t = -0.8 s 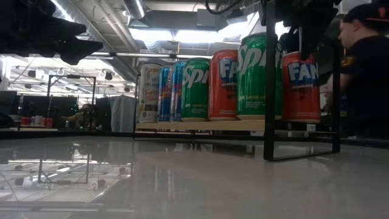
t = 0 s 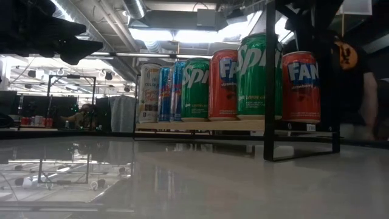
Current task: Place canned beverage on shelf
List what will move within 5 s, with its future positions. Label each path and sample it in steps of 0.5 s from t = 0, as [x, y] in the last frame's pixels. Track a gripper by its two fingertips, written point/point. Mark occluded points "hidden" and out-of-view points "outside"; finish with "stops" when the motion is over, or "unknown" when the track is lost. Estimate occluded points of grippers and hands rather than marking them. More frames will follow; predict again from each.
robot's left gripper: [103, 45]/[86, 30] [103, 45]/[86, 30] [103, 44]/[88, 33] [107, 50]/[100, 42] [109, 53]/[102, 47] [108, 59]/[104, 54] stops
robot's right gripper: [314, 40]/[300, 55] [317, 63]/[305, 66] [305, 80]/[296, 85] [297, 68]/[288, 82] [298, 51]/[289, 67] [302, 10]/[291, 29] [332, 25]/[316, 43] [335, 1]/[311, 22] [333, 21]/[310, 36] [318, 41]/[300, 52] [307, 60]/[297, 67]

